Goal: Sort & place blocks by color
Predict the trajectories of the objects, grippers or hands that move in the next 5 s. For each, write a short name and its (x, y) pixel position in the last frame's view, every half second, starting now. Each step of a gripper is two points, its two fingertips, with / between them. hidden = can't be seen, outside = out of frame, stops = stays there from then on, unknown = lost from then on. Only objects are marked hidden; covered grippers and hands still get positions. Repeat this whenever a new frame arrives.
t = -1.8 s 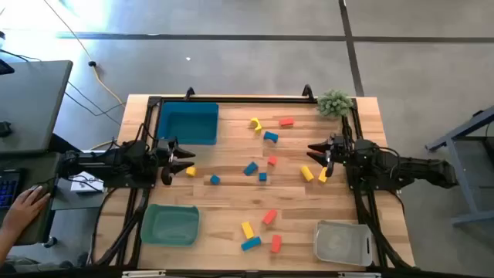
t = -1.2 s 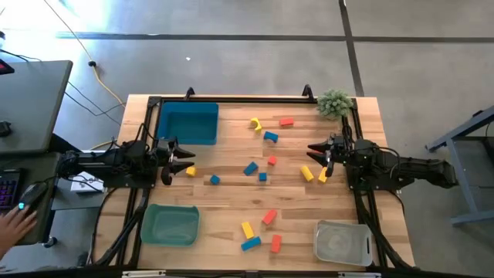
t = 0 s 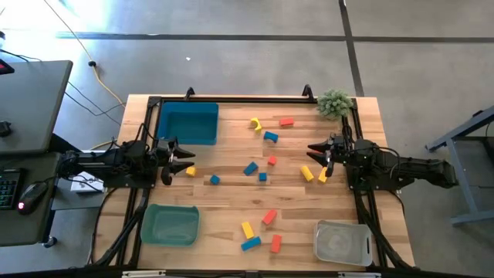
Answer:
robot's right gripper: (306, 152)/(308, 147) (306, 152)/(308, 147) (306, 152)/(308, 147) (306, 152)/(308, 147) (306, 152)/(308, 147) (306, 152)/(308, 147) (310, 146)/(310, 141) (331, 128)/(331, 121) (337, 113)/(340, 107) (323, 127)/(327, 123) (316, 146)/(321, 142)

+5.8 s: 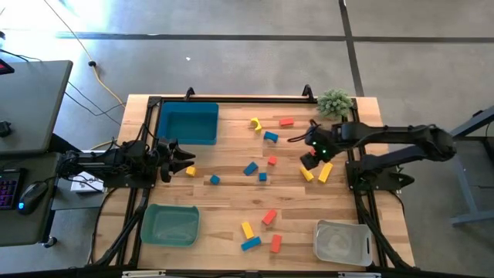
robot's right gripper: (307, 165)/(315, 160) (305, 172)/(314, 168) (304, 175)/(313, 170) (306, 178)/(309, 176) (296, 181)/(300, 179) (285, 198)/(288, 195) (305, 233)/(308, 229) (333, 247)/(337, 243) (333, 243)/(338, 240) (326, 242)/(332, 239) (325, 247)/(334, 243)

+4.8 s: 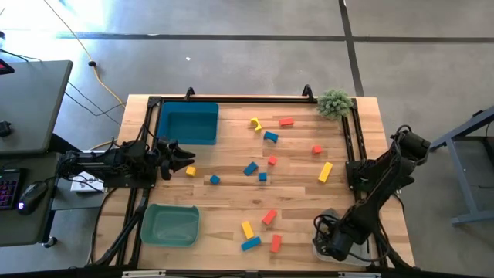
blue cube: (215, 180) (215, 180) (215, 180) (215, 180) (215, 180) (215, 180) (215, 180) (215, 180) (215, 180) (215, 179) (219, 169)
robot's left gripper: (196, 156)/(195, 162) (194, 150)/(193, 157) (185, 135)/(185, 144) (199, 141)/(199, 152) (214, 159)/(212, 170) (217, 169)/(213, 179) (216, 174)/(212, 182) (216, 175)/(212, 184) (218, 175)/(214, 184) (217, 177)/(215, 182) (224, 170)/(222, 175)
robot's right gripper: (327, 244)/(335, 240) (324, 245)/(333, 241) (317, 226)/(327, 224) (303, 209)/(313, 206) (293, 199)/(302, 196) (292, 196)/(301, 193) (292, 196)/(301, 193) (290, 194)/(299, 191) (290, 194)/(299, 191) (289, 192)/(298, 189) (284, 182)/(293, 180)

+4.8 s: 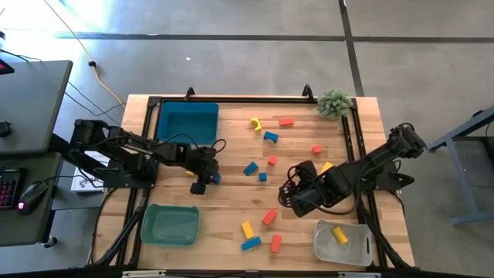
blue cube: (216, 178) (223, 156) hidden hidden hidden hidden hidden hidden hidden hidden hidden
robot's left gripper: (219, 176)/(217, 181) (225, 153)/(225, 158) (208, 120)/(210, 125) (194, 116)/(197, 119) (192, 119)/(196, 122) (191, 118)/(197, 123) (200, 128)/(206, 131) (201, 119)/(206, 123) stops
robot's right gripper: (288, 188)/(297, 185) (280, 174)/(289, 171) (274, 159)/(281, 153) (275, 147)/(279, 140) (281, 151)/(285, 143) (278, 154)/(281, 147) (275, 153)/(278, 145) (273, 155)/(277, 145) (271, 164)/(273, 153) stops

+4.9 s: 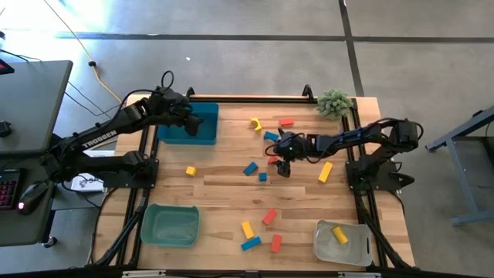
red cube: (272, 161) (272, 162) (269, 161) (258, 161) (247, 161) (235, 160) (235, 157) (236, 155) (233, 157) (220, 170) (197, 192)
robot's left gripper: (198, 116)/(204, 120) (198, 116)/(204, 120) (198, 116)/(204, 120) (205, 128)/(208, 132) (213, 139)/(216, 141) (222, 149)/(224, 152) (234, 154)/(237, 156) (237, 155)/(240, 157) (237, 155)/(239, 157) (222, 170)/(224, 173) (194, 195)/(196, 199)
robot's right gripper: (271, 163)/(274, 152) (269, 165)/(272, 156) (267, 164)/(269, 161) (249, 160)/(250, 156) (241, 160)/(242, 155) (233, 163)/(235, 158) (233, 158)/(234, 153) (235, 156)/(236, 151) (235, 157)/(236, 150) (234, 167)/(239, 154) (241, 168)/(246, 156)

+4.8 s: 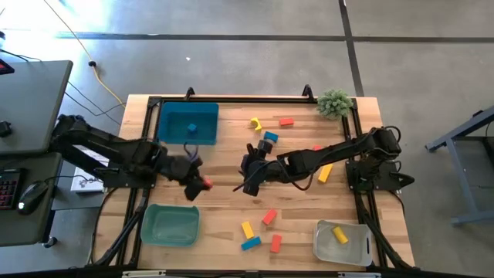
red cube: (207, 183) (181, 206) hidden hidden hidden (164, 216) stops
blue rectangular block: (271, 137) (271, 137) (271, 137) hidden (271, 137) (271, 137) (271, 137) (271, 137) (271, 137) (260, 143) (246, 151)
robot's left gripper: (205, 184)/(207, 188) (180, 205)/(182, 209) (168, 211)/(170, 217) (165, 212)/(166, 220) (167, 209)/(170, 220) (174, 201)/(179, 209) (188, 171)/(195, 176) (189, 159)/(198, 162) (194, 148)/(202, 150) (207, 136)/(212, 142) (212, 133)/(214, 142)
robot's right gripper: (239, 170)/(244, 157) (241, 162)/(247, 150) (241, 157)/(247, 146) (242, 154)/(250, 144) (252, 137)/(260, 128) (267, 131)/(272, 122) (269, 139)/(273, 130) (272, 143)/(275, 135) (274, 141)/(275, 137) (268, 145)/(270, 141) (253, 155)/(254, 151)

